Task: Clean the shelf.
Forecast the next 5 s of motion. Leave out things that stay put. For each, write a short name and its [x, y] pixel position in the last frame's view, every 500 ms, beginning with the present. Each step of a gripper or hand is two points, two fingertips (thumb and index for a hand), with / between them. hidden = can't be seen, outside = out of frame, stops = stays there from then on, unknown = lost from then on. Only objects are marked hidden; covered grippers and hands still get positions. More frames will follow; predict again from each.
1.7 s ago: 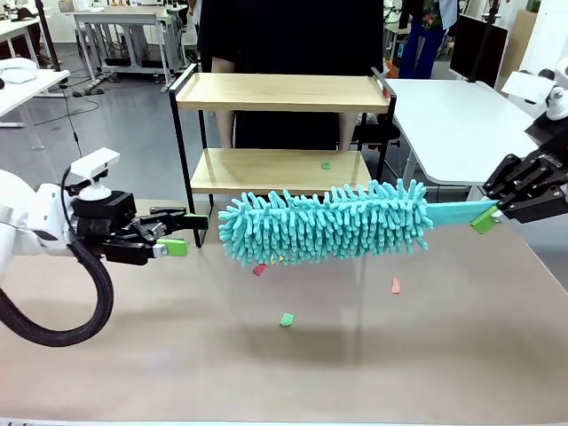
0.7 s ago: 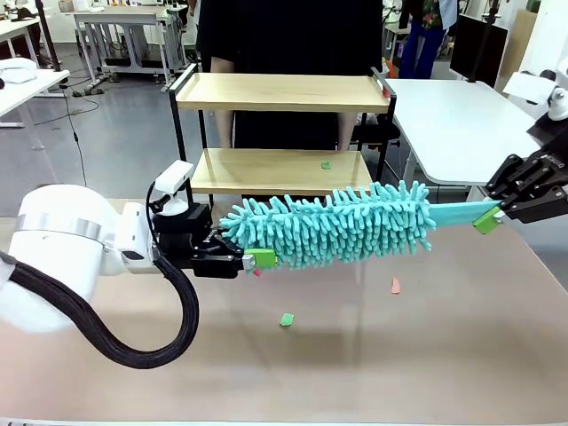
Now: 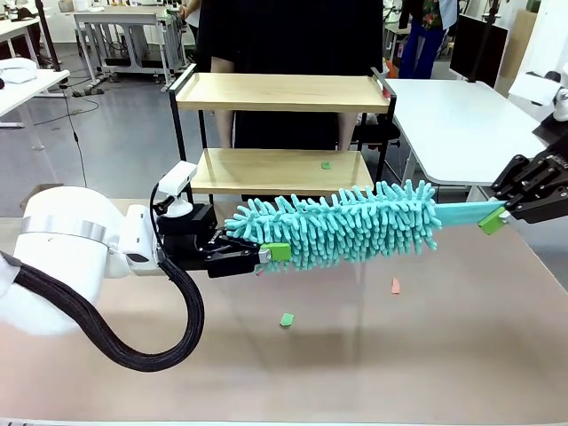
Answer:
turquoise microfiber duster: [373, 224] [373, 224] [373, 225] [373, 226] [374, 227] [375, 228] [359, 211] [275, 114] [191, 18] [89, 27] [51, 60]
robot's left gripper: [297, 250]/[301, 230] [299, 240]/[301, 230] [298, 236]/[299, 230] [297, 237]/[299, 231] [298, 237]/[299, 231] [298, 238]/[299, 232] [298, 238]/[299, 232] [248, 148]/[248, 143] [143, 27]/[141, 24] [25, 20]/[18, 18] [2, 67]/outside
robot's right gripper: [479, 224]/[482, 229] [479, 227]/[482, 231] [478, 227]/[482, 231] [481, 218]/[491, 232] [479, 170]/[497, 191] [547, 70]/[565, 89] outside outside stops

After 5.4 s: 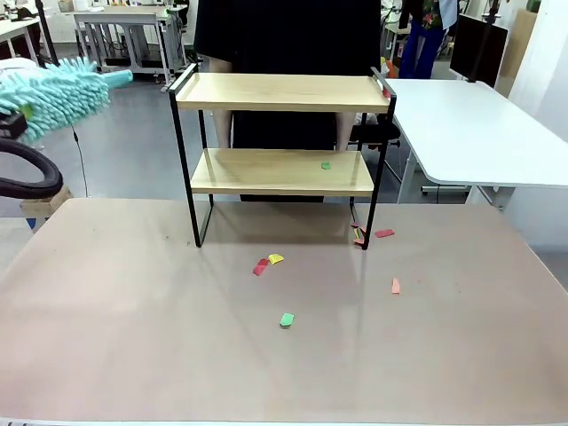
turquoise microfiber duster: [55, 98] [68, 118] [74, 124] [74, 125] [74, 125] [75, 125] [75, 124] [74, 125] [77, 125] [83, 125] [89, 119]
hand on the left: outside outside outside [145, 168]/[156, 187] [120, 137]/[134, 161] [112, 109]/[126, 132] [121, 100]/[134, 120] [120, 99]/[134, 119] [122, 98]/[136, 119] [126, 98]/[140, 119] [134, 95]/[147, 117]
robot's left gripper: [33, 109]/[25, 107] [60, 133]/[52, 132] [62, 135]/[55, 133] [62, 135]/[55, 134] [62, 135]/[55, 134] [62, 135]/[55, 134] [63, 135]/[55, 133] [62, 133]/[40, 129] [53, 107]/[11, 105] outside outside

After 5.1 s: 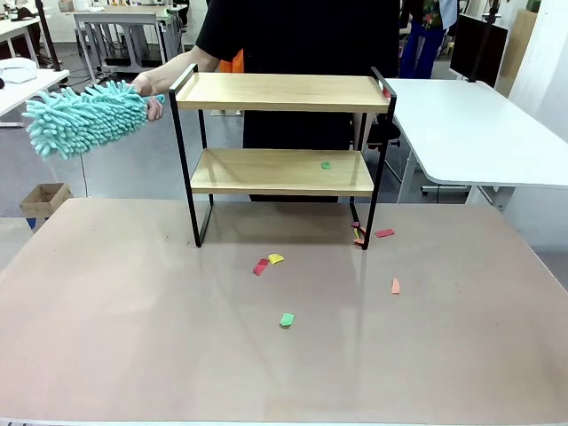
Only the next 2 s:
turquoise microfiber duster: [91, 117] [91, 117] [150, 134] [185, 144] hidden
hand on the left: [136, 94]/[148, 116] [139, 95]/[152, 118] [154, 112]/[165, 124] [163, 122]/[172, 128] outside

